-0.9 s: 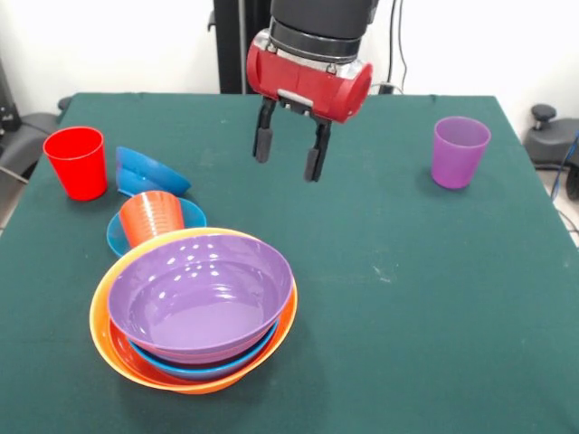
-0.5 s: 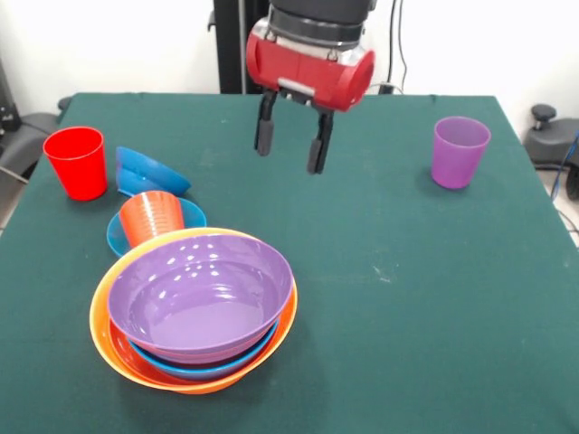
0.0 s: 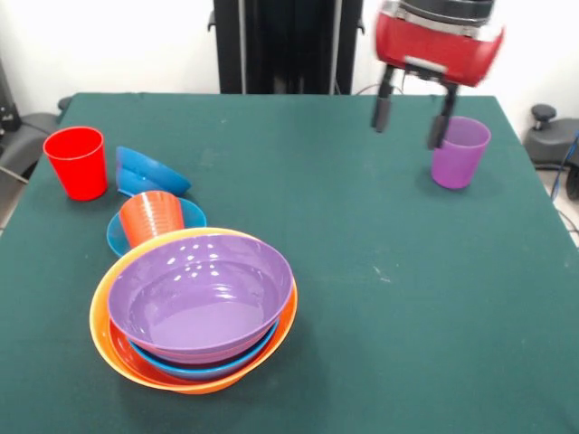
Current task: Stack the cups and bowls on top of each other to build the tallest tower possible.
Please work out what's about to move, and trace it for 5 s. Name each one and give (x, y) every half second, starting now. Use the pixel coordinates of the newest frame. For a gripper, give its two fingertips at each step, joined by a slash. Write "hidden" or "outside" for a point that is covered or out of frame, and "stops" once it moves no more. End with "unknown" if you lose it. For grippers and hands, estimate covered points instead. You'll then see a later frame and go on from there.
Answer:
gripper: (430, 146)/(389, 133) (476, 155)/(438, 140) (480, 146)/(446, 130) (474, 148)/(442, 132) (483, 164)/(453, 148) (489, 164)/(463, 146) (484, 160)/(459, 141) (496, 162)/(472, 144) (517, 159)/(492, 141) (503, 153)/(479, 134) (494, 148)/(472, 129)

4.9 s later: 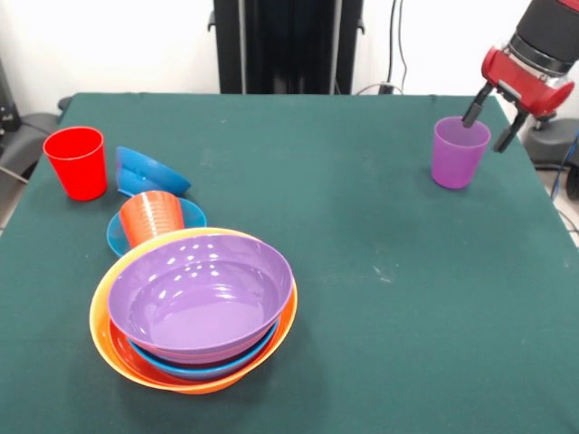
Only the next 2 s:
gripper: (498, 149)/(475, 130) (490, 154)/(470, 135) (496, 159)/(476, 142) (500, 180)/(479, 163) (479, 188)/(471, 182)

